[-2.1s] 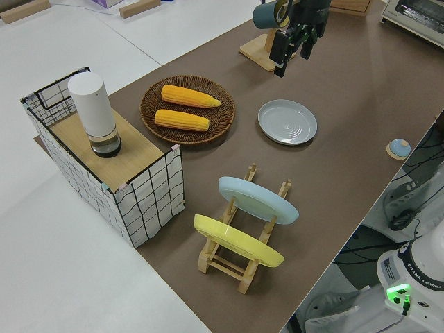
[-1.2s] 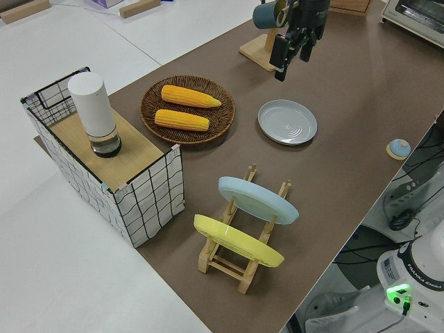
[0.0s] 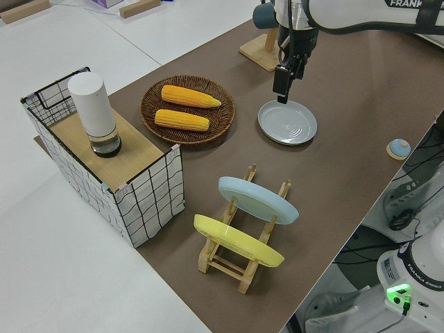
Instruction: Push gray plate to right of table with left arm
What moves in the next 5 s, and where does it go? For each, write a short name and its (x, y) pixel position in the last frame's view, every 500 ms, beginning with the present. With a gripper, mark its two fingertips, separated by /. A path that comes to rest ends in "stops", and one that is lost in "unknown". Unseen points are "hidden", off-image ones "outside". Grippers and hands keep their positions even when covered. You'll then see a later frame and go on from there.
gray plate: (287, 122) (287, 122) (287, 122) (287, 122) (287, 122) (287, 122) (287, 122) (287, 121) (288, 120) (292, 115) (299, 109)
black robot gripper: (282, 103)/(297, 78) (274, 120)/(287, 95) (274, 128)/(286, 103) (275, 136)/(286, 110) (275, 143)/(287, 117) (275, 147)/(287, 122) (277, 146)/(284, 128) (278, 144)/(282, 134) (280, 141)/(282, 137) (285, 136)/(287, 132) (294, 129)/(296, 125)

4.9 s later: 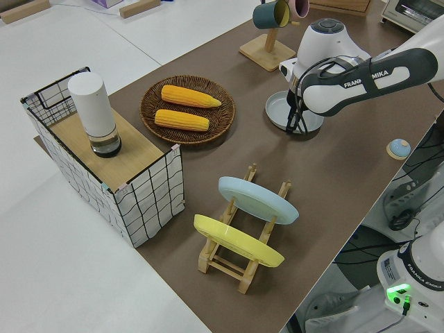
gray plate: (294, 112) (311, 100) (325, 88) (338, 74) (349, 64) (356, 62) (362, 59) (366, 58) stops
black robot gripper: (289, 133)/(291, 128) (308, 120)/(309, 116) (323, 107)/(325, 103) (338, 93)/(340, 89) (351, 82)/(353, 78) (356, 81)/(361, 73) (362, 79)/(369, 68) (366, 77)/(374, 62) (364, 71)/(374, 53) (355, 59)/(366, 41) (339, 53)/(352, 35)

